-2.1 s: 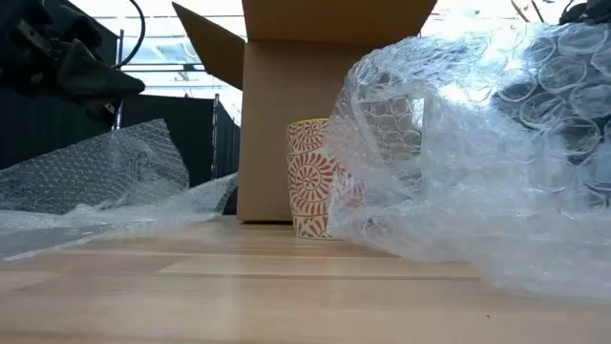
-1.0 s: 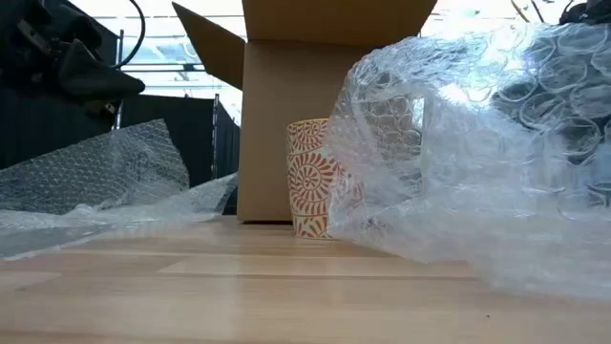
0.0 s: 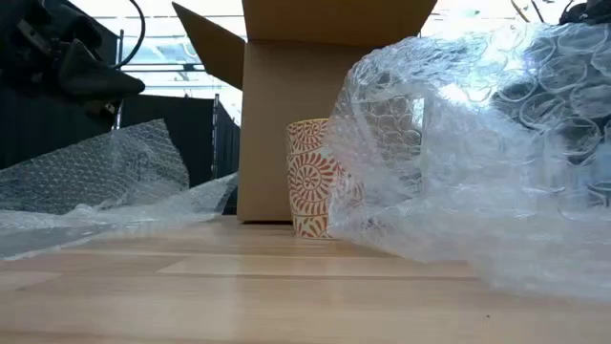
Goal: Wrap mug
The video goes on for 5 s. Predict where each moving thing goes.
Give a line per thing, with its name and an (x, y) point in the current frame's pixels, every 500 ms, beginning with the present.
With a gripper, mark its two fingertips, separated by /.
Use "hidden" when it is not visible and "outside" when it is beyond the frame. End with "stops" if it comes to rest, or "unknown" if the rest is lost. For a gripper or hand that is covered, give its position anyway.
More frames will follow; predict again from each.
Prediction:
right gripper: (495, 101)/(498, 96) (495, 101)/(498, 96) (495, 101)/(498, 96) (495, 101)/(498, 96) (495, 101)/(498, 96) (495, 101)/(498, 96) (495, 101)/(498, 96) (493, 99)/(496, 94) (493, 99)/(496, 94) (485, 103)/(490, 97) (479, 97)/(484, 92)

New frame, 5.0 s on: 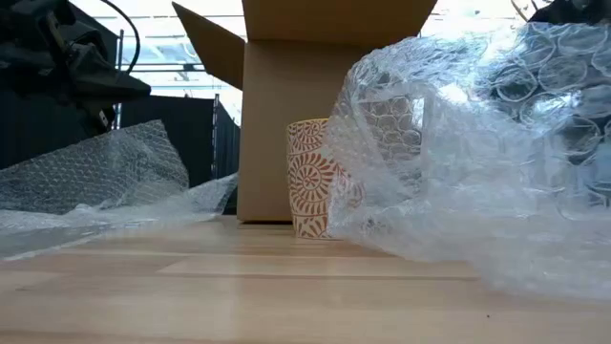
clear bubble wrap sheet: (487, 156) (487, 156) (487, 156) (487, 156) (487, 156) (487, 156) (487, 156) (485, 151) (481, 146) (477, 150) (475, 153)
red and white patterned mug: hidden hidden hidden hidden hidden hidden hidden (589, 114) (597, 116) (596, 132) (596, 141)
left gripper: (150, 91)/(146, 88) (150, 91)/(146, 88) (150, 91)/(146, 88) (150, 91)/(146, 88) (150, 91)/(146, 88) (150, 91)/(146, 88) (150, 90)/(146, 87) (148, 87)/(145, 84) (146, 84)/(142, 81) (145, 82)/(142, 80) (142, 68)/(139, 67)
right gripper: (479, 97)/(484, 92) (474, 104)/(478, 98) (492, 110)/(479, 100) (520, 113)/(487, 106) (564, 129)/(527, 122) (595, 125)/(557, 123) (607, 115)/(571, 117) outside outside outside outside

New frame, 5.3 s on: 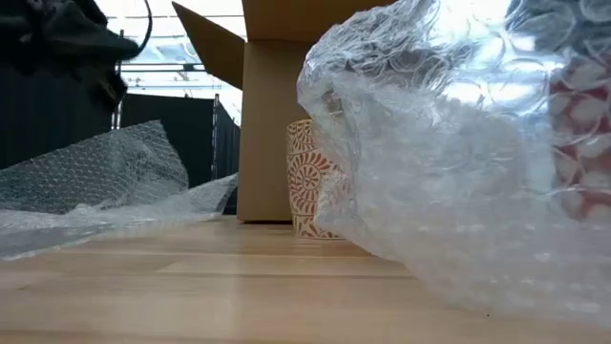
left gripper: (138, 48)/(135, 50) (158, 4)/(155, 7) outside (143, 63)/(156, 96) (270, 75)/(267, 116) (342, 93)/(332, 133) (332, 120)/(325, 144) (323, 147)/(319, 155) outside outside (164, 72)/(158, 77)

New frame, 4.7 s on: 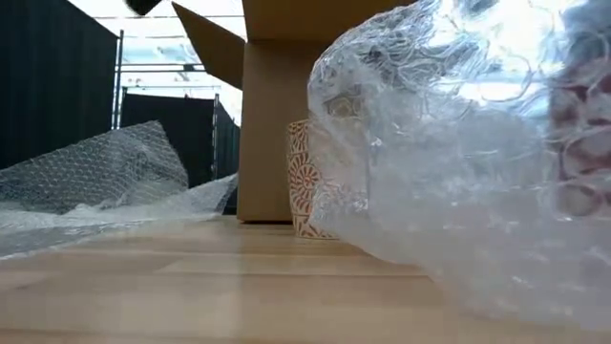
clear bubble wrap sheet: (477, 156) (479, 155) (481, 166) (480, 157) (480, 157) (475, 170) (477, 157) (502, 145) (527, 134) (524, 134) (531, 134)
left gripper: outside (164, 72)/(158, 77) (172, 70)/(165, 76) (176, 63)/(169, 70) (178, 62)/(171, 69) (179, 60)/(172, 68) (180, 58)/(173, 66) outside outside outside outside
right gripper: outside (358, 119)/(344, 110) (361, 199)/(330, 186) (430, 107)/(391, 96) (496, 81)/(444, 72) (444, 177)/(406, 167) (449, 124)/(415, 115) outside outside outside outside

